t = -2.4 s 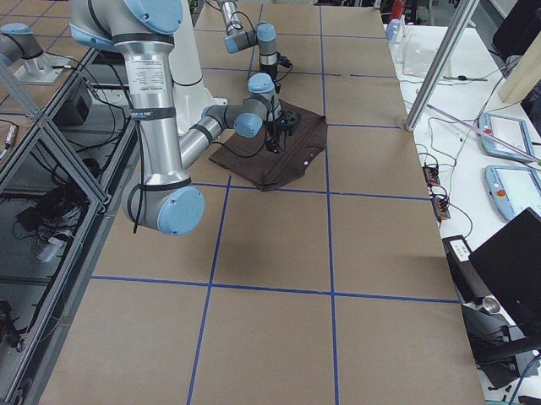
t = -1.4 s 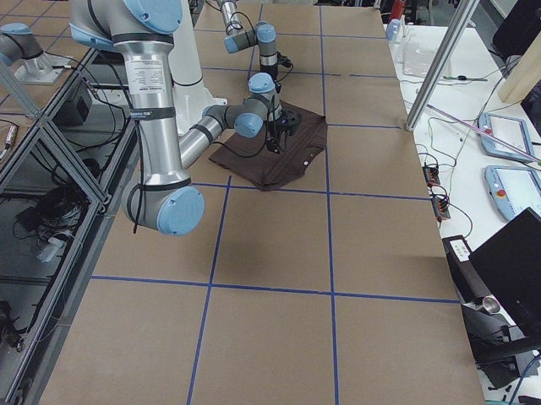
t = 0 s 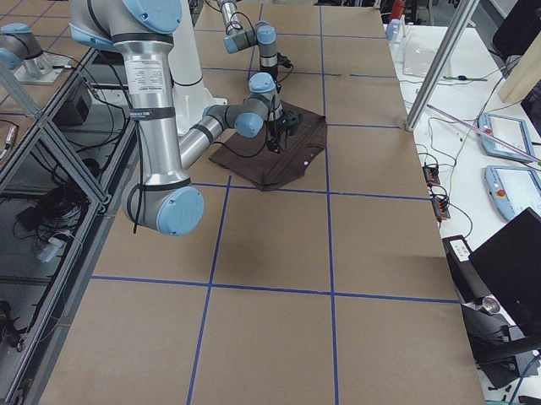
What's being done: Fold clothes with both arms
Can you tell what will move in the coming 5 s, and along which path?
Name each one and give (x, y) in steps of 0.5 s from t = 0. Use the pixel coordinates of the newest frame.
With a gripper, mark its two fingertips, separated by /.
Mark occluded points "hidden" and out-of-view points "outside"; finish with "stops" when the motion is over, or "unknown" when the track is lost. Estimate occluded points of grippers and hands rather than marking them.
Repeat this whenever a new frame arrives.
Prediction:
dark brown shirt: (273, 144) (273, 144) (273, 144) (278, 138) (289, 129) (301, 126) (312, 122) (318, 121) stops
robot's left gripper: (271, 98)/(274, 101) (271, 99)/(274, 101) (272, 100)/(272, 100) (280, 91)/(281, 91) (316, 82)/(316, 82) (357, 87)/(358, 87) (364, 87)/(366, 89) (354, 82)/(357, 84) stops
robot's right gripper: (289, 136)/(279, 153) (289, 136)/(279, 153) (288, 136)/(279, 153) (289, 136)/(279, 153) (289, 136)/(279, 152) (290, 126)/(281, 143) (292, 115)/(284, 131) (281, 115)/(277, 130) (274, 119)/(276, 133) (273, 121)/(276, 134) (273, 132)/(277, 144)

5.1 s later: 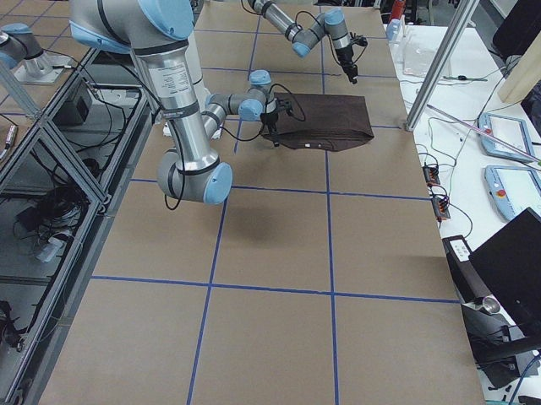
robot's left gripper: (351, 82)/(354, 84) (351, 82)/(354, 83) (351, 80)/(354, 82) (350, 80)/(353, 82) (350, 80)/(353, 82) (350, 80)/(353, 82) (350, 80)/(353, 81) (319, 84)/(322, 85) (273, 91)/(277, 91) (259, 94)/(264, 96) (258, 95)/(261, 97)
robot's right gripper: (273, 134)/(276, 147) (269, 135)/(272, 149) (268, 123)/(262, 137) (268, 127)/(260, 137) (270, 129)/(262, 138) (268, 135)/(266, 137) (269, 132)/(268, 132) (267, 127)/(266, 128) (263, 127)/(263, 128) stops

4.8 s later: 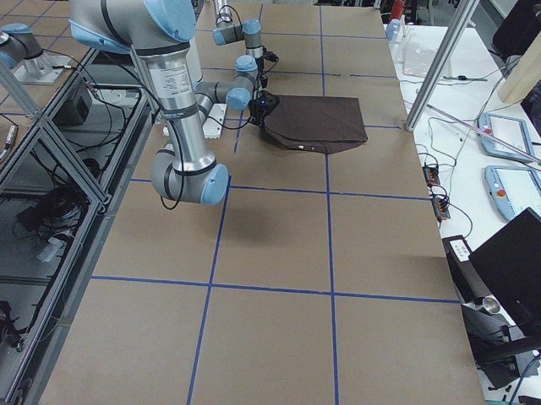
dark brown shirt: (313, 123) (313, 123) (313, 123) (313, 123) (313, 123) (313, 123) (312, 123) (310, 123) (307, 123) (298, 126) (303, 127)
robot's left gripper: (258, 94)/(262, 96) (258, 94)/(261, 96) (259, 94)/(259, 94) (259, 94)/(259, 94) (257, 94)/(261, 96) (257, 95)/(260, 97) (258, 96)/(260, 97) (259, 97)/(260, 97) (259, 89)/(259, 89) (257, 78)/(257, 78) (282, 73)/(282, 73)
robot's right gripper: (262, 127)/(262, 128) (263, 127)/(262, 127) (263, 127)/(262, 128) (263, 127)/(262, 127) (263, 127)/(262, 128) (263, 127)/(262, 128) (263, 127)/(262, 128) (263, 127)/(262, 127) (255, 124)/(254, 124) (250, 117)/(249, 118) (275, 114)/(275, 115)

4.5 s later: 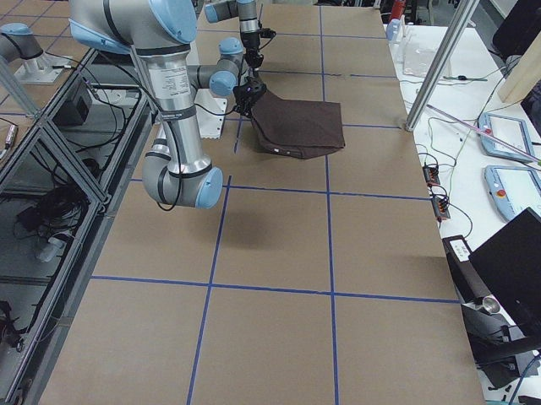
dark brown shirt: (298, 126) (303, 127) (309, 128) stops
robot's left gripper: (257, 78)/(257, 78) (282, 73)/(282, 73) (304, 80)/(304, 80) (334, 91)/(335, 91) (338, 75)/(348, 78) (331, 56)/(336, 61) (335, 19)/(333, 26) outside outside outside outside
robot's right gripper: (250, 117)/(249, 118) (276, 114)/(275, 115) (299, 118)/(298, 118) (336, 127)/(333, 131) (365, 122)/(355, 135) (362, 150)/(356, 167) (371, 179)/(371, 203) (354, 184)/(359, 209) (327, 185)/(331, 210) (306, 197)/(309, 222) (291, 206)/(293, 232)

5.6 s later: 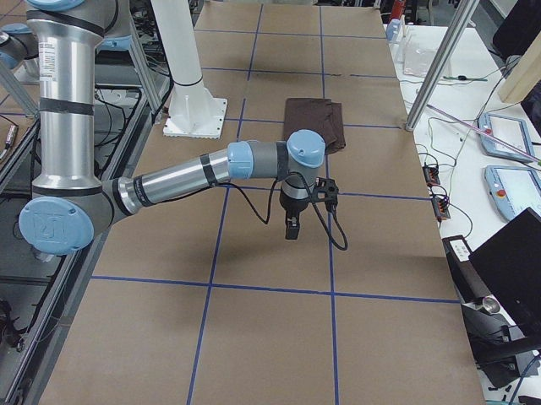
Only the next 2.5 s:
robot's right gripper: (288, 211)/(289, 237) (288, 213)/(289, 239) (284, 221)/(285, 248) (279, 231)/(277, 257) stops

